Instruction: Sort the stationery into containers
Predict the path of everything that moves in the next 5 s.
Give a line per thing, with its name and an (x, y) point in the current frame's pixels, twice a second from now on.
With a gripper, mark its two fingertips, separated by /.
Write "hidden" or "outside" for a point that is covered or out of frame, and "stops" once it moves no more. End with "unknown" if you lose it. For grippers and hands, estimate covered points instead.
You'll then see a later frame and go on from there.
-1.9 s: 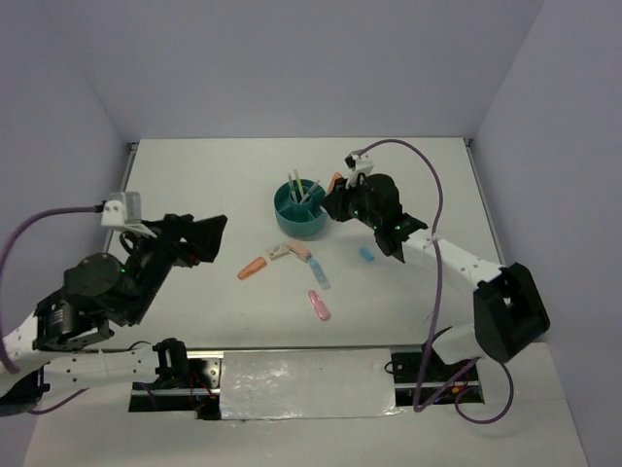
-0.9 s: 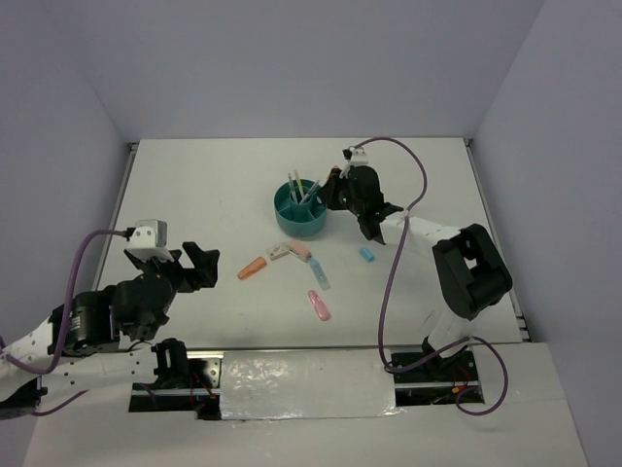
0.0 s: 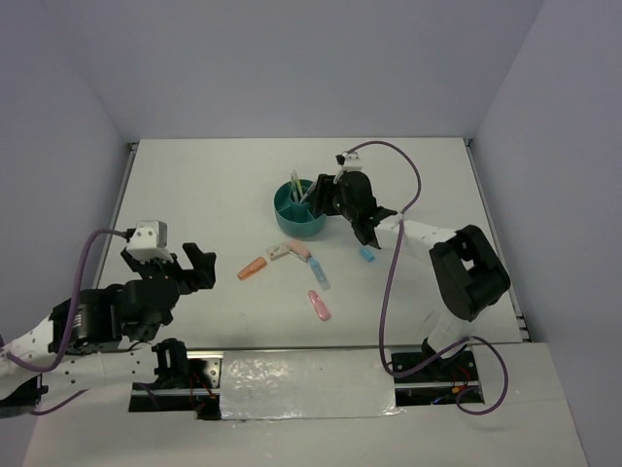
blue highlighter: (319, 272) (319, 272) (319, 272) hidden hidden hidden hidden hidden (285, 270) (290, 282) (309, 277)
blue highlighter cap: (366, 254) (366, 254) (366, 254) (366, 254) (366, 254) (366, 254) (366, 254) (366, 254) (366, 255) (356, 250) (341, 227)
robot's left gripper: (176, 254)/(216, 252) (220, 266)/(259, 265) (262, 292)/(298, 286) (296, 285)/(327, 275) (303, 280)/(328, 270) (311, 280)/(327, 274) (326, 273)/(335, 271) (307, 253)/(317, 257) (277, 278)/(286, 284) (279, 291)/(287, 296) (306, 289)/(312, 295)
robot's right gripper: (309, 197)/(327, 197) (327, 195)/(350, 194) (350, 257)/(377, 254) (364, 255)/(390, 255) (365, 248)/(391, 248) (365, 246)/(391, 246) (378, 245)/(402, 249) (361, 249)/(380, 248) (360, 255)/(373, 253) (355, 256)/(362, 256) (326, 219)/(332, 218)

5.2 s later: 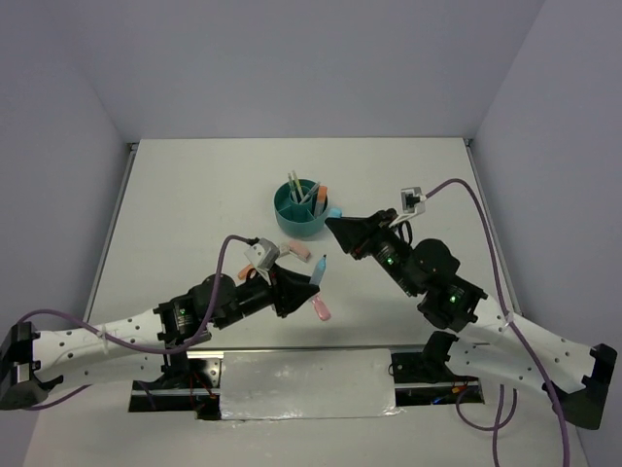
blue highlighter: (318, 271) (316, 264) (314, 261) (312, 257) (310, 252) (309, 249) (310, 251) (307, 251) (306, 246) (311, 239) (313, 257)
blue highlighter cap: (334, 215) (330, 225) (324, 230) (321, 231) (319, 228) (317, 229) (317, 233) (315, 235) (312, 232) (317, 225) (316, 242)
robot's left gripper: (312, 279)/(318, 286) (313, 270)/(320, 277) (309, 266)/(316, 273) (307, 264)/(315, 271) (306, 255)/(314, 261) (304, 251)/(313, 258) (302, 255)/(311, 262) (303, 254)/(311, 262) (302, 251)/(311, 260) (304, 246)/(313, 255) (304, 249)/(324, 282)
robot's right gripper: (327, 218)/(332, 217) (320, 232)/(327, 231) (319, 230)/(326, 229) (315, 233)/(322, 233) (310, 229)/(317, 229) (310, 233)/(319, 234) (310, 237)/(318, 238) (306, 240)/(314, 239) (301, 239)/(312, 238) (303, 244)/(308, 243) (315, 247)/(319, 244)

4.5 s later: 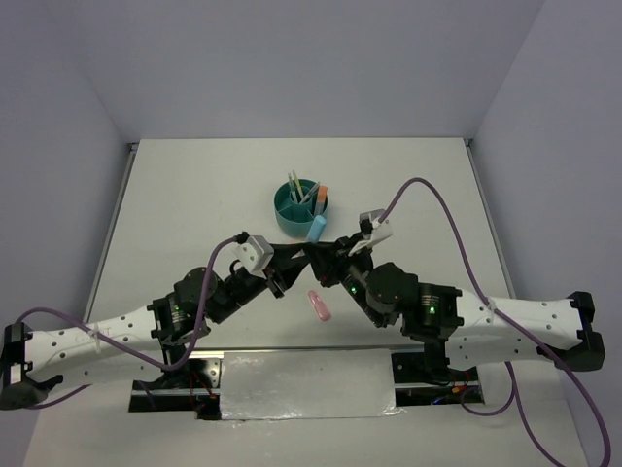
blue highlighter: (311, 238) (313, 258) (313, 283) (312, 303) (315, 297) (316, 289) (315, 278) (309, 255) (318, 221) (334, 191) (327, 187)
blue highlighter cap: (318, 225) (316, 243) (311, 268) (307, 289) (311, 281) (312, 270) (310, 258) (306, 237) (317, 204) (337, 177) (331, 174)
robot's left gripper: (305, 246)/(313, 255) (303, 249)/(324, 283) (280, 212)/(304, 245) (306, 254)/(323, 277) (313, 268)/(318, 276) (321, 263)/(325, 271) (316, 259)/(319, 267) (299, 220)/(318, 233) (225, 192)/(268, 190) (203, 247)/(240, 250) (203, 257)/(239, 262)
robot's right gripper: (303, 244)/(308, 243) (316, 246)/(320, 243) (304, 302)/(303, 297) (311, 307)/(310, 301) (311, 299)/(310, 293) (311, 290)/(311, 285) (314, 281)/(312, 276) (305, 261)/(305, 256) (316, 216)/(320, 214) (331, 185)/(336, 185) (325, 186)/(330, 187)

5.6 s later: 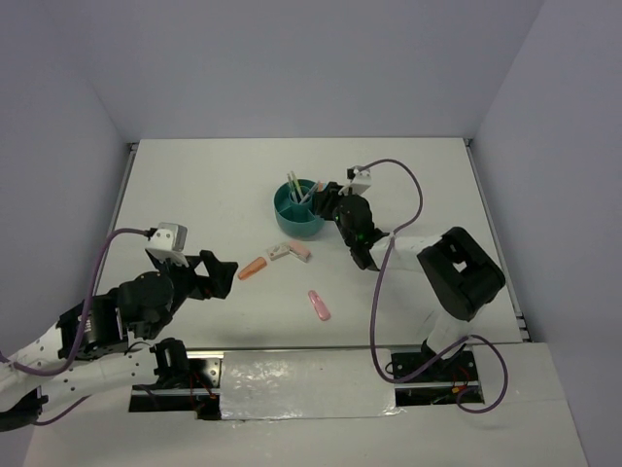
pale pink mini stapler: (299, 251) (299, 251) (299, 251) hidden hidden (293, 280) (295, 282) (295, 279) (291, 269) (265, 212) (252, 181)
robot's left gripper: (203, 257)/(238, 262) (213, 266)/(251, 268) (224, 262)/(258, 256) (227, 275)/(258, 281) (234, 277)/(262, 287) (245, 261)/(271, 269) (274, 255)/(289, 280) (288, 270)/(293, 281) (285, 267)/(292, 276) (255, 209)/(269, 210) (242, 181)/(254, 181)
robot's right gripper: (316, 193)/(329, 194) (321, 205)/(343, 205) (304, 269)/(322, 257) (296, 264)/(311, 249) (297, 257)/(304, 249) (290, 271)/(295, 262) (296, 296)/(295, 287) (294, 291)/(293, 281) (294, 289)/(297, 260) (340, 251)/(369, 240) (353, 257)/(383, 247)

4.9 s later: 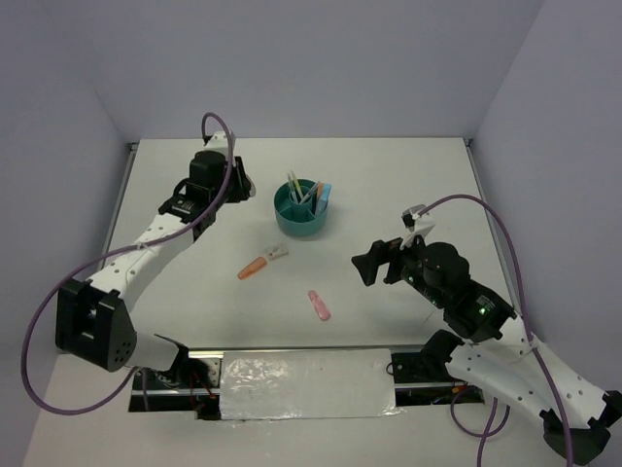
pale pink mini stapler: (249, 186) (271, 153) (287, 151) (304, 166) hidden hidden hidden hidden hidden hidden hidden
pink correction tape: (319, 305) (319, 305) (319, 305) (319, 305) (319, 305) (319, 305) (319, 305) (319, 305) (316, 300) (307, 280) (300, 263)
robot's left gripper: (239, 185)/(251, 184) (263, 150)/(274, 154) (283, 146)/(288, 152) (302, 166)/(306, 173) (301, 172)/(305, 179) (297, 166)/(307, 184) (246, 117)/(277, 118) (189, 214)/(221, 202) (196, 249)/(228, 242) (260, 259)/(281, 253) (295, 257)/(311, 255)
robot's right gripper: (352, 256)/(383, 246) (352, 259)/(381, 245) (352, 262)/(381, 245) (353, 263)/(381, 245) (355, 262)/(382, 243) (353, 262)/(381, 243) (326, 275)/(355, 264) (312, 310)/(334, 299) (315, 309)/(322, 305) (303, 277)/(309, 271) (301, 271)/(307, 264)

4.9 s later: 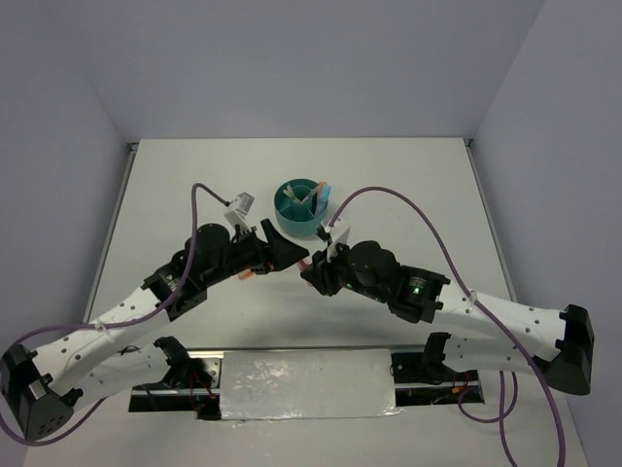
pink correction tape: (306, 271) (277, 230) (251, 189) (263, 172) (274, 181) (283, 196) stops
robot's left gripper: (289, 254)/(308, 251) (303, 246)/(306, 246) (247, 183)/(251, 182) (262, 165)/(266, 164) (274, 176)/(277, 175) (263, 184)/(285, 177) (176, 199)/(207, 179) (170, 251)/(205, 244) (160, 248)/(196, 241) (156, 248)/(192, 240) (187, 253)/(212, 241)
robot's right gripper: (301, 273)/(308, 266) (295, 273)/(321, 250) (344, 249)/(375, 238) (349, 256)/(379, 244) (347, 258)/(377, 246) (344, 261)/(373, 247) (269, 292)/(281, 261) (257, 292)/(256, 262) (258, 274)/(257, 247) (248, 278)/(247, 271) (246, 267)/(249, 258)

